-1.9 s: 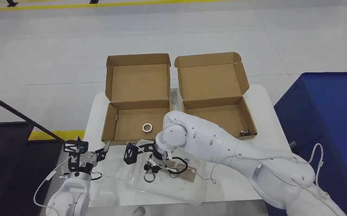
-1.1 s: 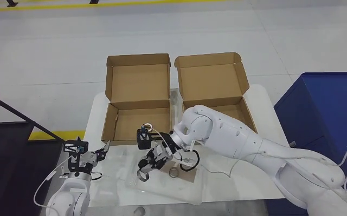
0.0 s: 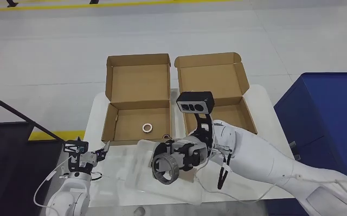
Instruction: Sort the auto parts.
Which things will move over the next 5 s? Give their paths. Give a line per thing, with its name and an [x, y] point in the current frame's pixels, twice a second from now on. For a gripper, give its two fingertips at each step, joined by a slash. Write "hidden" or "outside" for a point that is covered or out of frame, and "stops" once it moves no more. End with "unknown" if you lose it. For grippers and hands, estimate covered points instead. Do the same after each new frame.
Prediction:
steel bearing ring: [165, 169] [165, 170] [168, 160] [170, 148] [153, 157] [139, 145] [136, 164] [174, 180] [230, 149] [217, 109] [212, 157]
right gripper: [153, 163]/[159, 165] [153, 163]/[159, 166] [154, 156]/[160, 159] [156, 143]/[162, 146] [144, 149]/[149, 153] [136, 137]/[139, 142] [133, 152]/[136, 158] [162, 171]/[168, 174] [207, 146]/[216, 148] [201, 112]/[208, 113] [191, 156]/[199, 156]

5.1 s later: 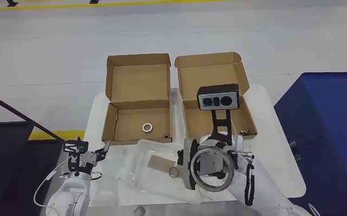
steel bearing ring: [212, 170] [188, 162] [154, 147] [146, 140] [149, 202] [150, 162] [152, 121] [152, 103] [147, 114] [146, 114] [142, 115]
right gripper: [189, 167]/[198, 167] [173, 154]/[180, 157] [153, 133]/[156, 139] [148, 132]/[149, 136] [147, 188]/[150, 194] [150, 152]/[152, 157] [154, 116]/[154, 120] [154, 100]/[154, 103] [151, 111]/[150, 113] [150, 110]/[149, 113] [146, 111]/[145, 114]

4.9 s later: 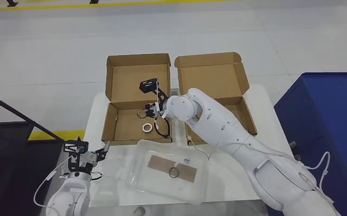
steel bearing ring: [142, 113] [144, 121] [146, 127] [146, 130] [146, 133] [146, 133] [146, 133] hidden [146, 133] stops
right gripper: [146, 110]/[145, 112] [146, 117]/[146, 120] [142, 121]/[144, 124] [135, 120]/[137, 125] [127, 119]/[131, 125] [126, 122]/[132, 127] [132, 125]/[139, 130] [136, 140]/[145, 145] [145, 145]/[154, 150] [154, 151]/[162, 156] [160, 160]/[168, 164]

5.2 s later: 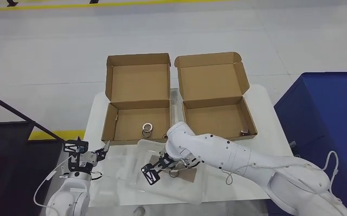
steel bearing ring: [173, 172] [173, 172] [173, 172] [173, 172] [173, 173] [173, 173] [173, 173] [172, 173] [170, 172] [168, 170] [166, 167]
right gripper: [162, 164]/[170, 168] [166, 167]/[173, 171] [169, 169]/[175, 174] [167, 169]/[174, 173] [166, 169]/[173, 173] [168, 170]/[173, 173] [167, 170]/[173, 173] [167, 170]/[171, 172] [165, 169]/[169, 172] [163, 166]/[166, 168] [162, 164]/[165, 166]

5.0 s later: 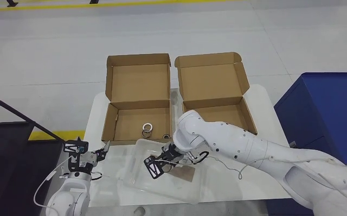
steel bearing ring: [166, 167] [147, 183] [147, 183] [146, 184] [158, 190] [174, 182] [181, 157] [178, 147] [170, 151] [174, 152] [196, 149]
right gripper: [162, 164]/[165, 166] [143, 175]/[146, 179] [143, 175]/[146, 179] [142, 177]/[145, 180] [152, 179]/[157, 183] [163, 171]/[168, 174] [167, 151]/[173, 154] [165, 140]/[171, 144] [161, 140]/[166, 145] [165, 141]/[170, 145] [179, 142]/[186, 145]

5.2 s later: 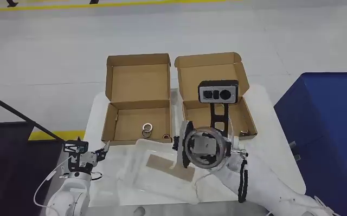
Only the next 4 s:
steel bearing ring: [205, 148] [214, 137] [164, 177] [158, 164] [159, 109] [144, 103] [140, 109] [142, 121] [143, 133]
right gripper: [184, 143]/[192, 145] [196, 134]/[203, 136] [152, 167]/[158, 170] [152, 148]/[156, 154] [160, 98]/[161, 103] [145, 97]/[146, 100] [141, 104]/[143, 108] [142, 117]/[144, 120] [142, 127]/[147, 130]

